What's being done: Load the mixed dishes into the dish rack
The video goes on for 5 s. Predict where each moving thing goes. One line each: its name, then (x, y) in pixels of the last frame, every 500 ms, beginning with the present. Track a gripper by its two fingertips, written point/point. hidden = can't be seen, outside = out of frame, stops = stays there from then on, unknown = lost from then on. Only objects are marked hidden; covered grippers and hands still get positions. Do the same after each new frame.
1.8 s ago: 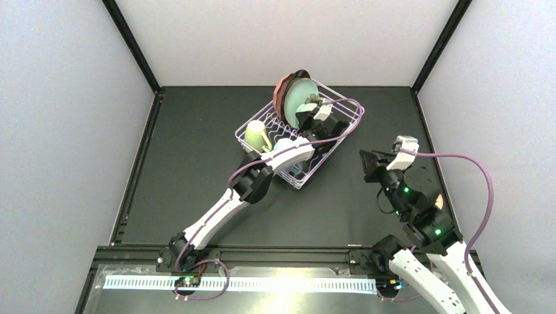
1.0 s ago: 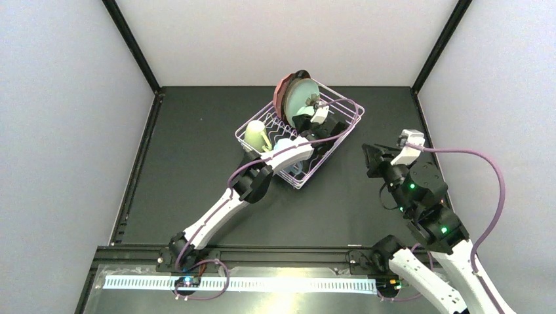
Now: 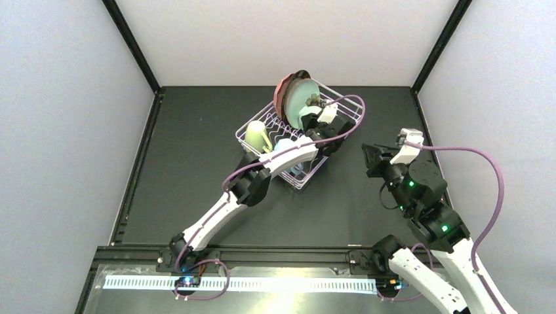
pale green bowl: (312, 119) (316, 123) (320, 128) (324, 131) stops
left gripper: (301, 117)/(307, 122) (305, 121)/(310, 126) (308, 125)/(313, 130) (310, 128)/(317, 134) (320, 133)/(332, 143) (314, 157)/(326, 169) (300, 162)/(310, 174) (280, 164)/(288, 178) (241, 161)/(237, 181) (239, 163)/(233, 184) (245, 165)/(240, 186)
right gripper: (362, 145)/(374, 146) (365, 147)/(378, 148) (368, 149)/(381, 150) (374, 148)/(387, 150) (364, 146)/(377, 144) (361, 154)/(374, 147) (357, 157)/(369, 150) (354, 156)/(366, 149) (347, 155)/(359, 146) stops

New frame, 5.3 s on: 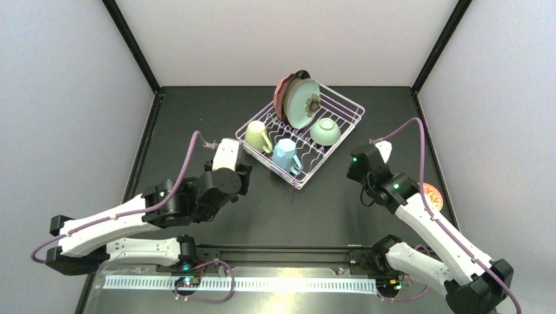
white bowl with orange pattern: (428, 197) hidden hidden hidden (421, 200) (421, 200) (419, 198) (414, 196) (398, 150) (382, 134) (371, 119)
left gripper: (251, 167)/(247, 186) (274, 164)/(269, 182) (297, 161)/(292, 179) (310, 161)/(303, 179) (308, 162)/(298, 181) (303, 161)/(293, 179) (299, 159)/(288, 177) (297, 159)/(286, 175) (307, 155)/(299, 166) (322, 143)/(315, 153) (335, 130)/(330, 141)
right gripper: (350, 159)/(361, 150) (359, 150)/(370, 143) (368, 141)/(378, 136) (383, 135)/(392, 131) (399, 134)/(407, 131) (401, 135)/(409, 133) (401, 148)/(408, 147) (401, 173)/(407, 176) (391, 139)/(396, 136) (381, 126)/(386, 125) (375, 115)/(379, 114)

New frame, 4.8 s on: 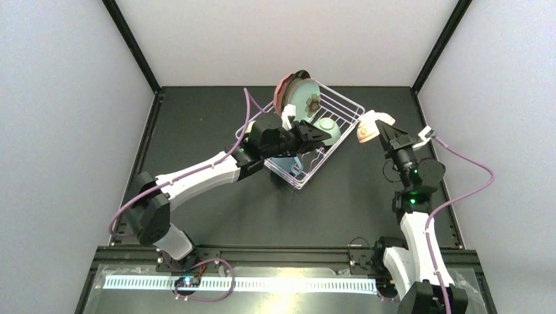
white bowl with orange pattern: (373, 127) (368, 108) (368, 100) (368, 99) (367, 100) (366, 104) (366, 100) (370, 102) (367, 101) (360, 98) (343, 96)
left gripper: (331, 135)/(324, 145) (341, 123)/(339, 136) (341, 112)/(341, 127) (348, 98)/(349, 113) (352, 96)/(349, 113) (353, 99)/(350, 115) (353, 93)/(349, 107) (358, 90)/(352, 101) (356, 87)/(352, 95) (350, 84)/(348, 89) (335, 82)/(332, 87)
right gripper: (375, 121)/(380, 121) (374, 106)/(378, 105) (377, 96)/(381, 96) (378, 95)/(382, 95) (378, 97)/(382, 97) (377, 103)/(381, 103) (376, 102)/(380, 102) (375, 111)/(380, 109) (368, 120)/(375, 119) (361, 127)/(369, 127) (357, 127)/(364, 126)

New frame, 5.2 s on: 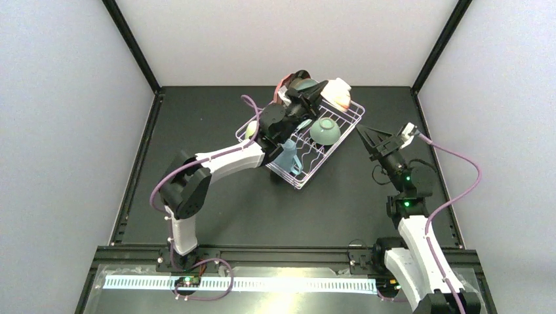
white bowl with orange pattern: (336, 95) (332, 102) (337, 108) (337, 106) (335, 106) (337, 105) (338, 107) (336, 111) (335, 116) (334, 120) (332, 120)
left gripper: (328, 81)/(326, 86) (326, 89)/(323, 94) (331, 96)/(328, 102) (331, 96)/(328, 101) (329, 96)/(326, 101) (330, 95)/(328, 100) (331, 98)/(328, 103) (330, 101)/(328, 107) (329, 107)/(327, 112) (328, 110)/(325, 115) (327, 110)/(323, 116)
right gripper: (355, 128)/(362, 126) (353, 129)/(359, 127) (353, 134)/(361, 132) (352, 135)/(360, 132) (351, 130)/(358, 128) (350, 122)/(355, 119) (348, 114)/(354, 110) (349, 93)/(354, 89) (343, 97)/(348, 94) (341, 101)/(346, 97) (337, 106)/(343, 101)

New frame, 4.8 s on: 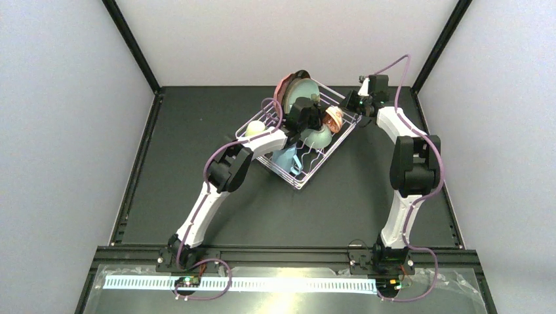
white bowl with orange pattern: (333, 120) (332, 121) (331, 121) (330, 120) (324, 120) (321, 124) (319, 128) stops
left gripper: (327, 110)/(324, 115) (327, 109)/(322, 117) (325, 108)/(320, 119) (322, 107)/(316, 120) (313, 105)/(306, 119) (309, 107)/(302, 120) (305, 109)/(297, 122) (301, 108)/(294, 122) (292, 95)/(285, 105) (230, 111)/(234, 127) (212, 137)/(217, 157)
right gripper: (339, 105)/(344, 101) (335, 107)/(341, 102) (334, 107)/(339, 102) (332, 107)/(337, 102) (327, 109)/(332, 104) (319, 113)/(324, 108) (311, 117)/(317, 112) (305, 121)/(311, 115) (319, 94)/(325, 88) (342, 107)/(349, 98) (348, 119)/(353, 111)

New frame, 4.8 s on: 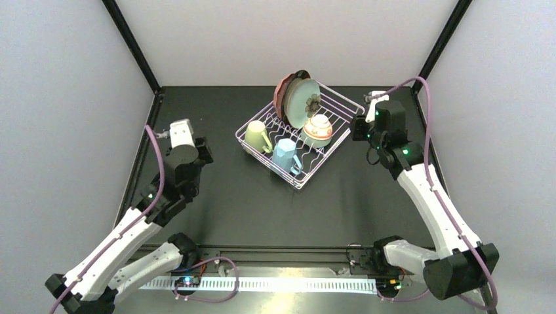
white bowl with orange pattern: (318, 128) (318, 128) (318, 128) (318, 128) (318, 128) (313, 128) (306, 129) (301, 131) (304, 142) (305, 147) (305, 147)
pale green bowl: (316, 134) (316, 134) (316, 134) (316, 134) (316, 134) (311, 135) (304, 136) (300, 138) (302, 148) (303, 154) (303, 154)
white wire dish rack: (300, 137) (300, 137) (300, 137) (300, 137) (300, 137) (295, 135) (290, 133) (288, 132) (292, 138) stops
yellow-green mug: (257, 135) (257, 135) (257, 135) (257, 135) (257, 135) (252, 130) (245, 124) (242, 118) (248, 117) stops
light blue mug: (286, 155) (286, 155) (286, 155) (286, 155) (286, 155) (276, 152) (264, 148) (254, 145) stops
green plate with flower: (302, 103) (302, 103) (302, 103) (302, 103) (302, 103) (301, 103) (300, 104) (302, 106) (310, 115) (314, 121) (314, 121)
dark-rimmed plate: (296, 97) (296, 97) (296, 97) (296, 97) (296, 97) (295, 97) (294, 98) (297, 100) (308, 109) (313, 114) (313, 114)
pink plate: (287, 97) (287, 97) (287, 97) (287, 97) (287, 97) (287, 97) (287, 97) (292, 98) (304, 105) (310, 109) (310, 109)
left gripper: (206, 140)/(212, 160) (222, 134)/(225, 151) (237, 128)/(237, 142) (237, 129)/(237, 141) (238, 131)/(238, 141) (235, 132)/(236, 142) (231, 133)/(234, 144) (226, 134)/(231, 145) (223, 137)/(226, 149) stops
right gripper: (350, 126)/(356, 116) (344, 110)/(349, 102) (338, 94)/(343, 88) (339, 91)/(342, 84) (336, 93)/(340, 87) (334, 97)/(337, 92) (332, 102)/(335, 97) (334, 110)/(336, 105) (339, 126)/(341, 121) (341, 136)/(343, 130) (342, 138)/(344, 130)

